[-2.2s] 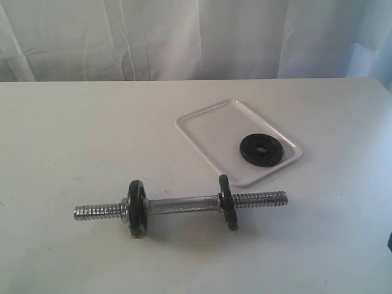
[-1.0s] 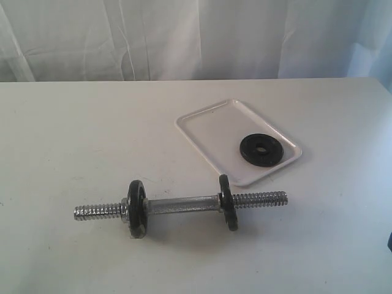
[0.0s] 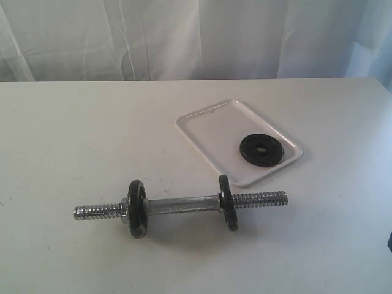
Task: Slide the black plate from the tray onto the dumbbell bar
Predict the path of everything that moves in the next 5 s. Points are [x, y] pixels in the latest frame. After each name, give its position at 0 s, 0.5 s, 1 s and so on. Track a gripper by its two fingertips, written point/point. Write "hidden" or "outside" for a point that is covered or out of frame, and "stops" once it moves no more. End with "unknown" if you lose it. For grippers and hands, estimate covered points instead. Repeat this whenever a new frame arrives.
chrome dumbbell bar with plates: [181, 205] [181, 205] [181, 205] [181, 205] [181, 205] [181, 205] [181, 205] [181, 204] [179, 204] [175, 206] [163, 210]
robot's left gripper: outside [66, 97]/[68, 99] [139, 116]/[153, 143] [178, 161]/[186, 206] [188, 182]/[196, 229] [187, 192]/[195, 237] [190, 189]/[200, 233] [194, 203]/[198, 221] [195, 203]/[201, 220] [193, 197]/[201, 214] [174, 207]/[183, 224]

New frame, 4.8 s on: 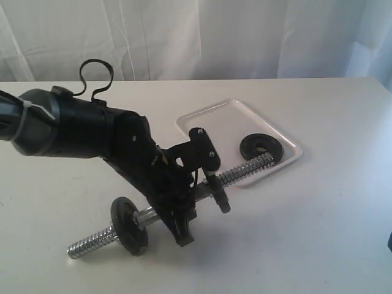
chrome dumbbell bar with plates: [173, 204] [149, 220] [132, 229] [132, 225] stops
robot's left gripper: [186, 199]/[194, 216] [163, 209]/[173, 226] [144, 221]/[155, 239] [147, 211]/[159, 228] stops
robot's right gripper: [390, 244]/[390, 244] [390, 244]/[390, 244] [390, 244]/[390, 244] outside outside outside [261, 103]/[299, 86] [241, 116]/[284, 98] [234, 137]/[274, 123] [234, 144]/[272, 128] [240, 158]/[277, 140]

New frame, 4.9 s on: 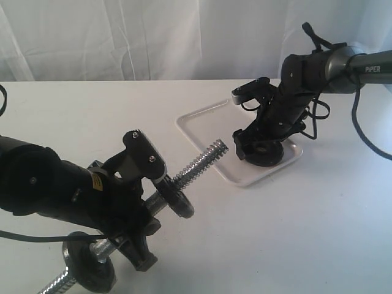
black weight plate: [262, 150] [262, 150] [260, 151] [258, 154] [254, 145] [246, 117] [241, 107] [232, 108] [225, 112] [218, 115] [217, 123]
chrome dumbbell bar with plates: [132, 224] [132, 224] [132, 223] [132, 223] [132, 223] [130, 222] [121, 217] stops
robot's left gripper: [147, 210]/[159, 227] [147, 210]/[159, 227] [147, 209]/[160, 226] [147, 209]/[160, 225] [147, 209]/[160, 225] [147, 209]/[160, 225] [136, 200]/[150, 214] stops
robot's right gripper: [239, 158]/[276, 141] [240, 160]/[277, 143] [242, 164]/[277, 149] [242, 164]/[276, 150] [235, 150]/[272, 146] [225, 108]/[254, 123] [225, 93]/[253, 111] [206, 77]/[238, 102] [206, 103]/[236, 125] [200, 105]/[227, 128] [200, 113]/[227, 135]

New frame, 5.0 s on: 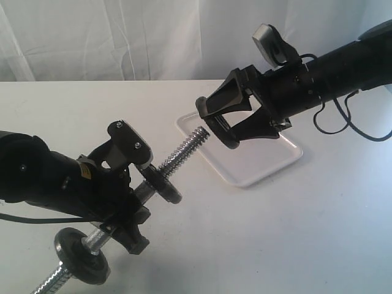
black weight plate: [217, 123] [209, 130] [204, 131] [197, 138] [195, 140] [189, 141] [189, 140] [189, 143] [188, 142] [188, 139] [191, 121]
chrome dumbbell bar with plates: [120, 217] [119, 217] [118, 217] [115, 219] [113, 222] [115, 217] [116, 215] [116, 215] [116, 214] [117, 212] [124, 197]
robot's left gripper: [136, 200]/[149, 214] [135, 201]/[149, 215] [135, 201]/[149, 215] [132, 204]/[145, 218] [130, 207]/[143, 222] [131, 203]/[144, 218] [132, 201]/[145, 215] stops
robot's right gripper: [200, 113]/[227, 135] [190, 122]/[217, 142] [184, 124]/[213, 143] [174, 133]/[205, 148] [172, 134]/[203, 150] [167, 135]/[198, 152] [167, 134]/[197, 151] [164, 130]/[197, 150] [164, 131]/[195, 150] stops

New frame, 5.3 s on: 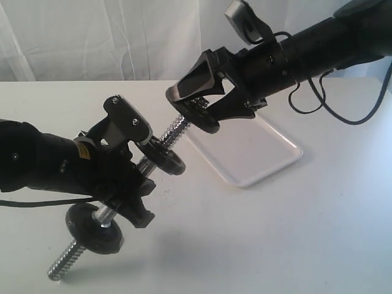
black weight plate: [193, 110] [194, 113] [194, 113] [193, 118] [183, 146] [156, 210] [162, 184] [170, 161] [172, 150] [147, 132] [105, 105]
chrome dumbbell bar with plates: [129, 187] [128, 188] [128, 188] [127, 190] [120, 207] [104, 245] [120, 225] [135, 207] [146, 201] [143, 181] [131, 149]
robot's left gripper: [141, 175]/[155, 189] [141, 173]/[155, 187] [141, 173]/[155, 187] [141, 175]/[154, 189] [138, 186]/[151, 201] [116, 236]/[127, 254] [131, 215]/[145, 229] [146, 187]/[161, 197] [155, 194]/[173, 198] [150, 165]/[168, 161] [121, 135]/[135, 122]
robot's right gripper: [169, 99]/[200, 118] [170, 99]/[201, 119] [170, 99]/[201, 119] [167, 96]/[203, 122] [170, 84]/[205, 112] [171, 72]/[205, 103] [184, 69]/[223, 90] [245, 82]/[297, 79] [253, 87]/[309, 84] stops

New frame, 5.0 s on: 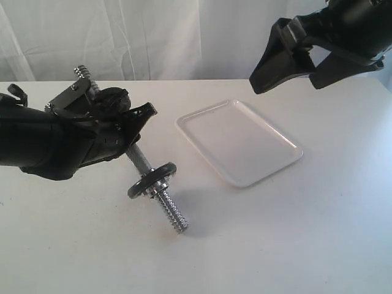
black weight plate: [105, 105] [112, 115] [118, 124] [123, 133] [125, 139] [124, 139] [132, 136] [143, 131] [152, 129] [154, 128] [157, 128]
chrome dumbbell bar with plates: [131, 149] [138, 156] [143, 162] [145, 169] [146, 172] [146, 171] [151, 169] [159, 165] [164, 163] stops
robot's left gripper: [121, 135]/[135, 122] [130, 150]/[142, 137] [135, 152]/[147, 139] [135, 159]/[147, 146] [137, 164]/[149, 151] [138, 164]/[149, 150] [140, 164]/[150, 150] [141, 159]/[160, 135] [150, 150]/[155, 144] [153, 153]/[154, 152] [147, 156]/[149, 155]

